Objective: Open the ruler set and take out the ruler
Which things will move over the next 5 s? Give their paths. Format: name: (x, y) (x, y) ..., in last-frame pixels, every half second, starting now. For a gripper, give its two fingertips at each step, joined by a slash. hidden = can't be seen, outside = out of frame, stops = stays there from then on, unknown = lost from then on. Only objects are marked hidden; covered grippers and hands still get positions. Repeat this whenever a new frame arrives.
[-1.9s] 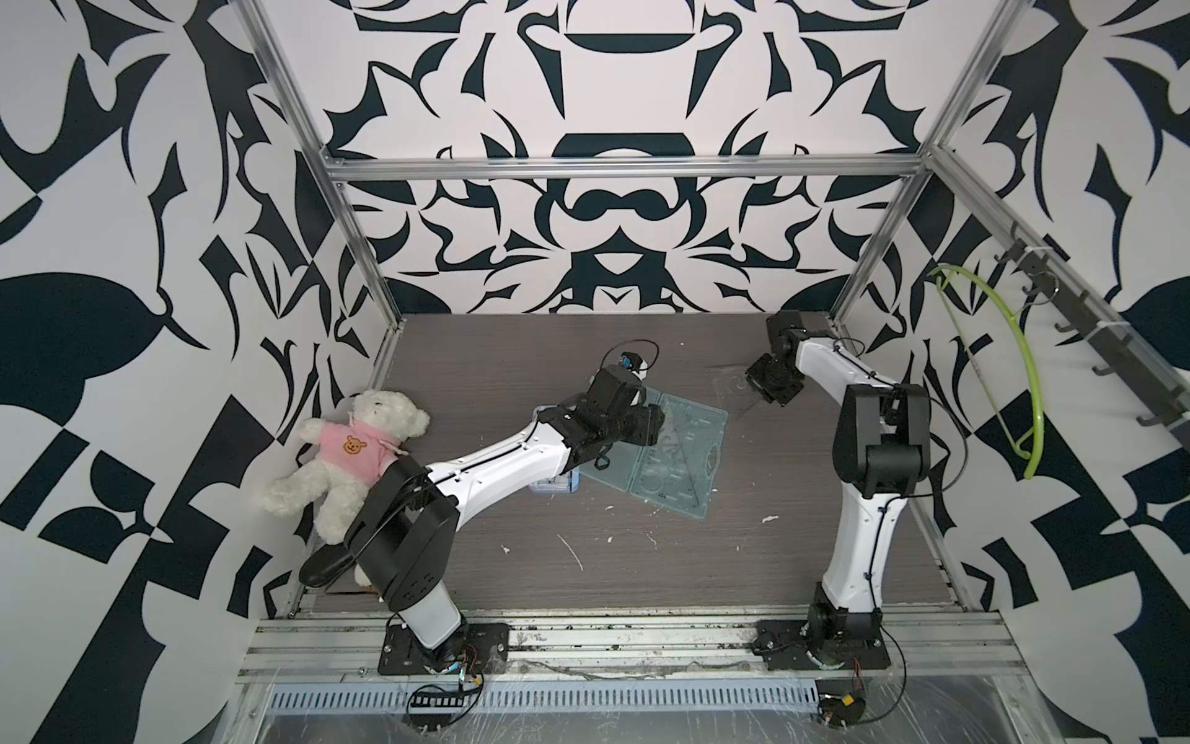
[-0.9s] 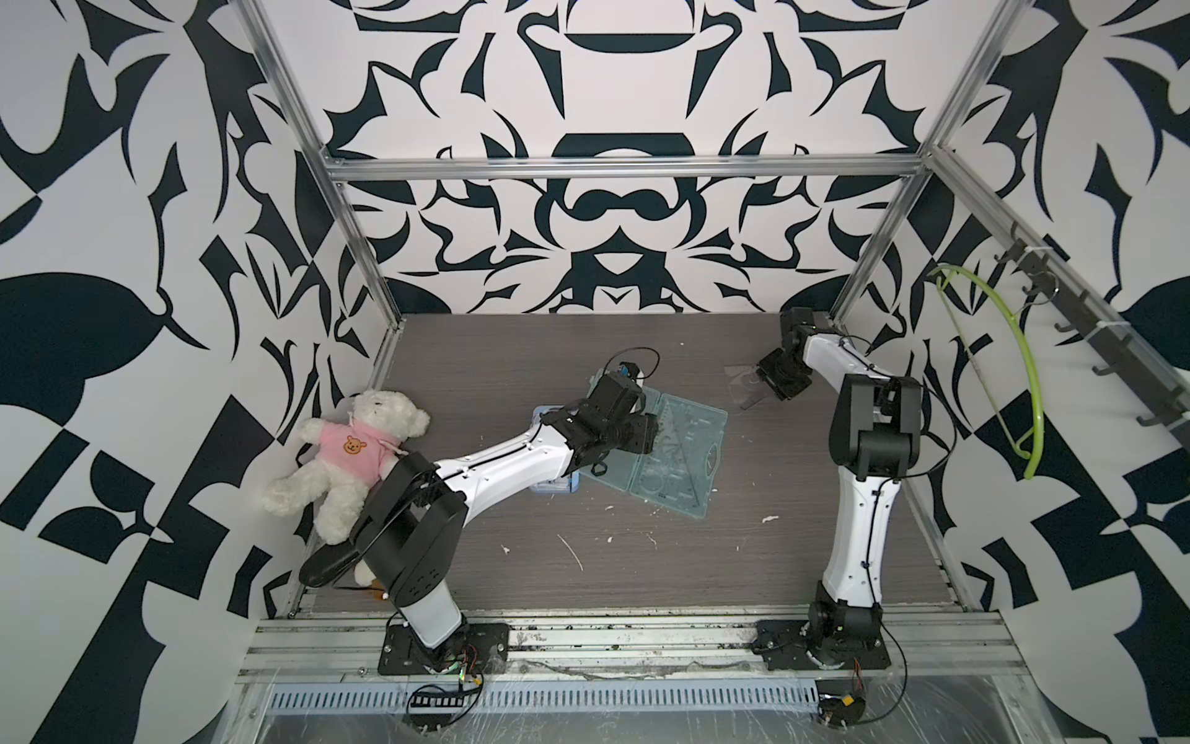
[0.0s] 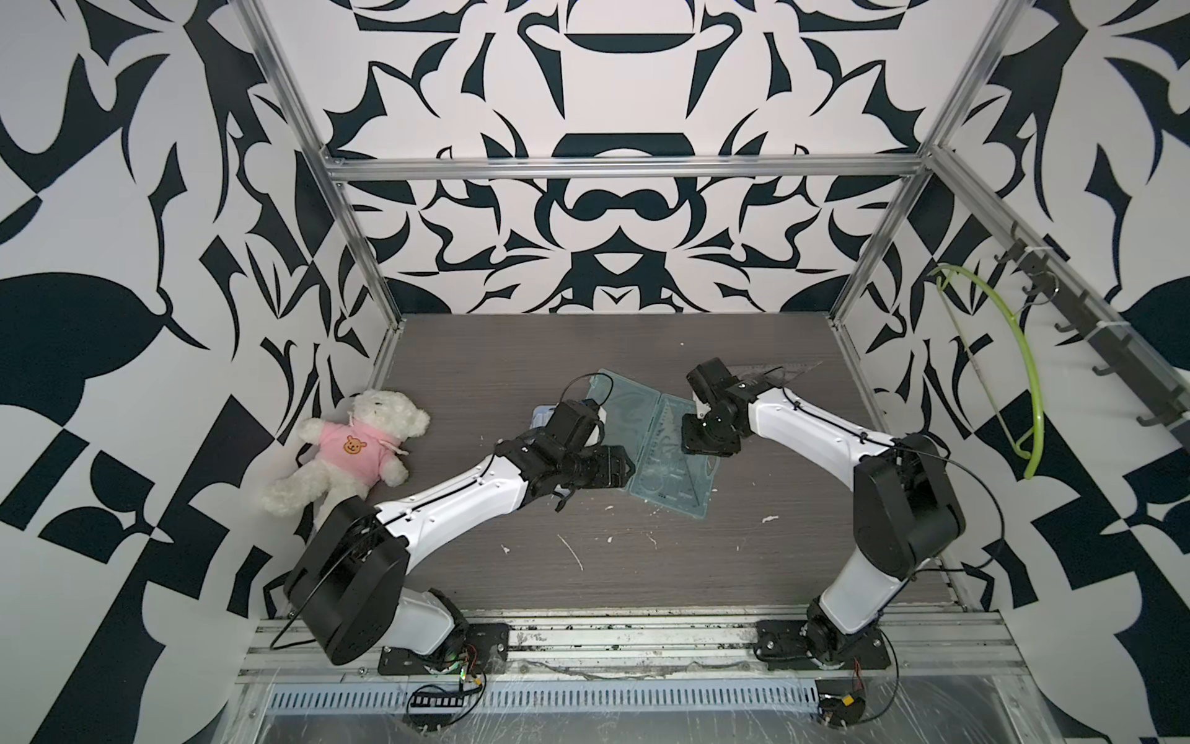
clear triangle ruler: (675, 459) (675, 459) (675, 459) (675, 458) (675, 458) (719, 444) (763, 430) (780, 420) stops
robot's left gripper: (603, 472)/(634, 469) (586, 497)/(619, 496) (589, 490)/(623, 490) (589, 488)/(624, 488) (589, 486)/(627, 486) (581, 469)/(623, 470) (648, 417)/(692, 439) (675, 424)/(716, 453) (673, 426)/(714, 455) (638, 420)/(684, 444) (566, 435)/(616, 440)
robot's right gripper: (684, 448)/(706, 450) (675, 469)/(695, 468) (675, 468)/(691, 466) (675, 460)/(686, 459) (677, 459)/(685, 458) (687, 433)/(695, 433) (780, 418)/(788, 421) (798, 418)/(806, 421) (800, 416)/(807, 419) (799, 406)/(822, 414) (723, 423)/(747, 425)

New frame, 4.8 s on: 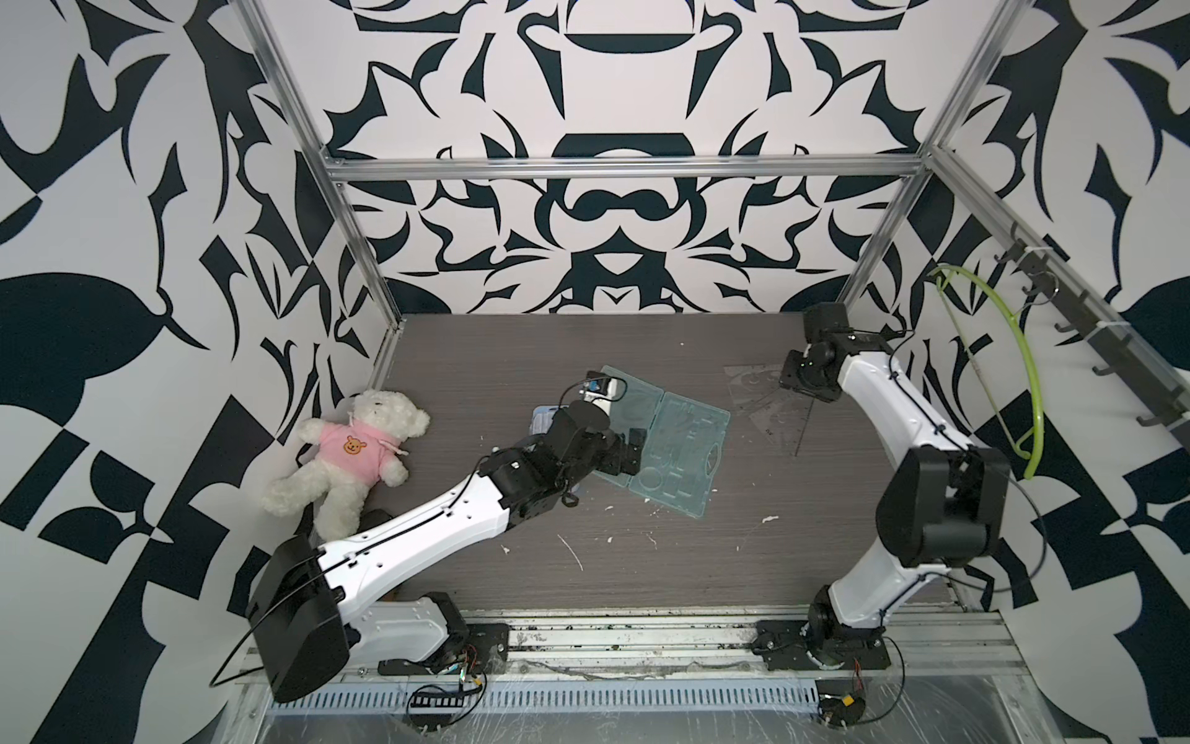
teal translucent plastic case: (654, 441) (654, 441) (654, 441) (649, 437) (626, 417) (615, 389) (614, 381) stops
robot's left gripper: (593, 420)/(643, 432) (547, 457)/(595, 455) (551, 476)/(596, 471) (549, 481)/(594, 476) (545, 480)/(590, 471) (540, 477)/(587, 468) (533, 463)/(580, 460) (532, 444)/(577, 447) (527, 439)/(572, 442) (531, 451)/(573, 452) (539, 465)/(570, 465)
robot's right gripper: (784, 380)/(809, 388) (719, 487)/(744, 486) (711, 515)/(727, 518) (692, 502)/(704, 505) (673, 472)/(676, 472) (667, 431)/(669, 432) (664, 438)/(686, 440) stops

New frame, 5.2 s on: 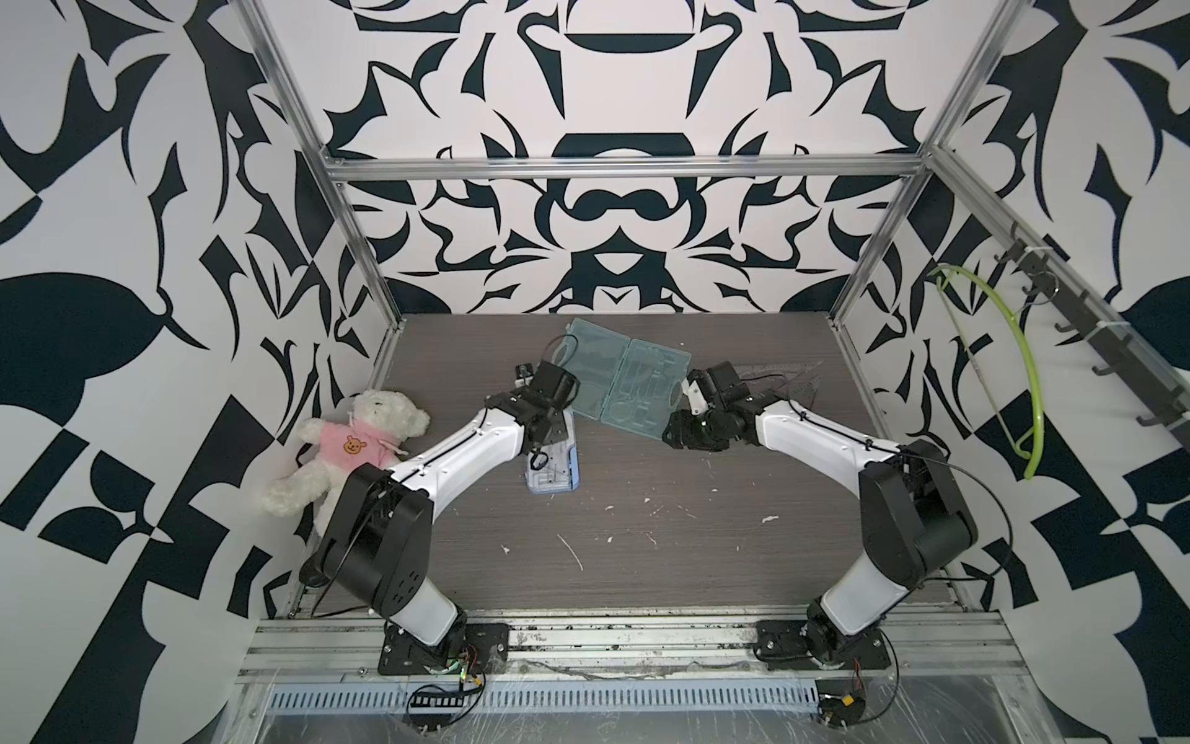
blue geometry set box: (552, 448) (552, 448) (552, 451) (567, 466) (591, 493) (607, 514) (610, 519) (611, 519) (614, 518) stops
clear plastic lid: (552, 448) (552, 448) (552, 451) (567, 466) (591, 493) (607, 514) (610, 519) (611, 519) (614, 518) stops
robot's left gripper: (534, 430)/(545, 427) (529, 419)/(530, 419) (528, 404)/(529, 403) (529, 422)/(530, 422) (559, 453)/(560, 452) (593, 463)/(594, 462) (572, 482)/(574, 482) (570, 530)/(571, 530) (578, 526)/(579, 526) (587, 520)/(589, 520) (588, 521)/(589, 520)
robot's right gripper: (663, 438)/(687, 440) (663, 440)/(686, 442) (663, 440)/(685, 442) (663, 440)/(685, 442) (661, 448)/(683, 450) (656, 481)/(674, 482) (661, 487)/(680, 486) (659, 493)/(677, 492) (658, 495)/(677, 494) (657, 497)/(676, 496) (656, 514)/(658, 514)

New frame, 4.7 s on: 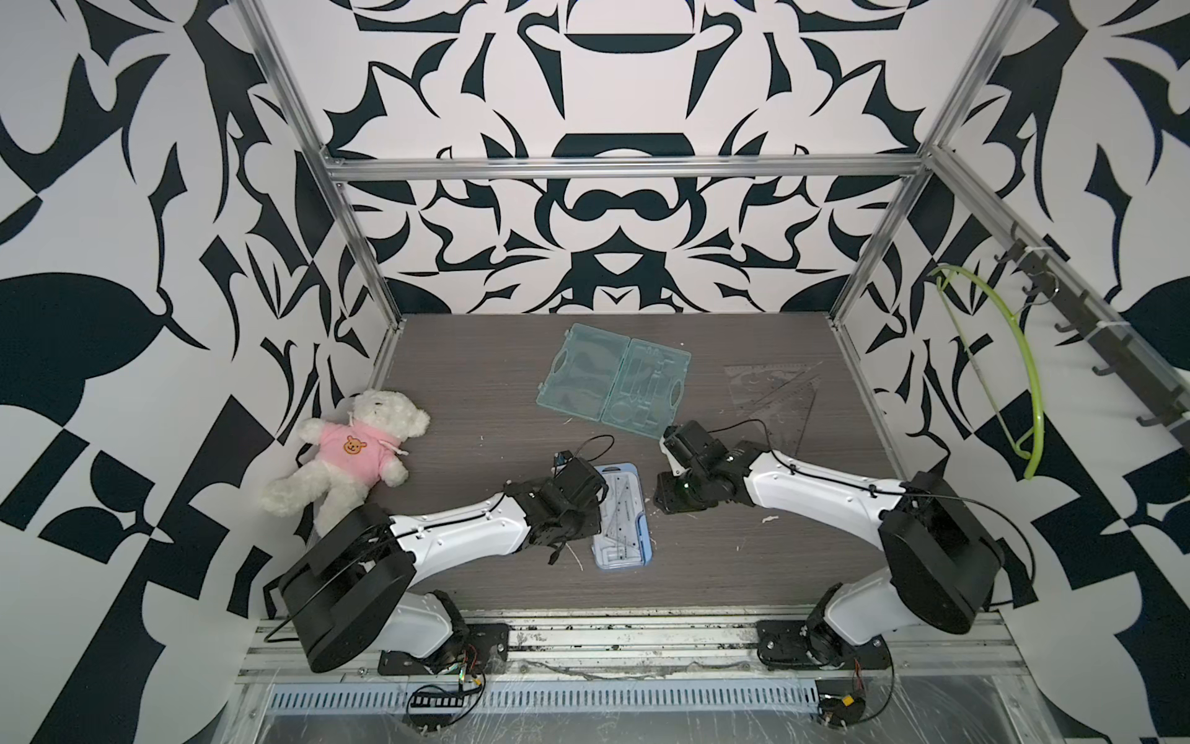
robot's right gripper: (655, 502)/(670, 501) (652, 521)/(654, 520) (651, 529)/(652, 528) (654, 533)/(656, 533) (656, 529)/(658, 528) (654, 533)/(656, 532) (643, 527)/(645, 527) (644, 526)/(646, 526) (650, 495)/(662, 495) (643, 496)/(659, 498) (635, 498)/(653, 501)

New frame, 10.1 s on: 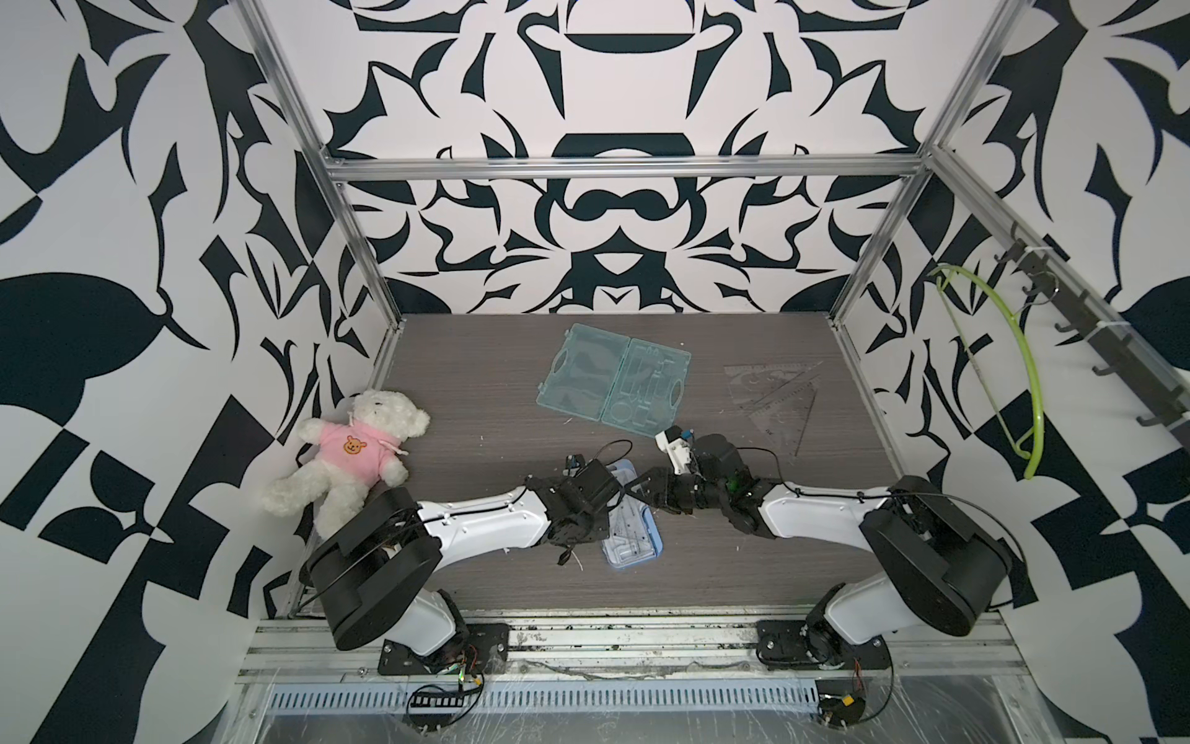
clear plastic lid: (627, 511) (623, 510) (617, 510) (600, 510) (580, 529) (577, 534) (576, 534) (576, 534) (577, 529) stops
robot's left gripper: (591, 527)/(593, 526) (590, 518)/(592, 518) (555, 492)/(574, 487) (487, 502)/(534, 479) (504, 507)/(550, 486) (534, 515)/(556, 506) (559, 526)/(570, 522) (577, 514)/(579, 513) (587, 503)/(589, 502) (591, 495)/(593, 495) (558, 472)/(583, 464)
robot's right gripper: (625, 490)/(636, 495) (621, 498)/(633, 502) (613, 500)/(626, 503) (585, 495)/(599, 496) (576, 498)/(591, 496) (643, 482)/(659, 484) (647, 490)/(664, 492) (648, 491)/(665, 493) (649, 492)/(665, 494) (650, 495)/(666, 497) (643, 507)/(662, 506)

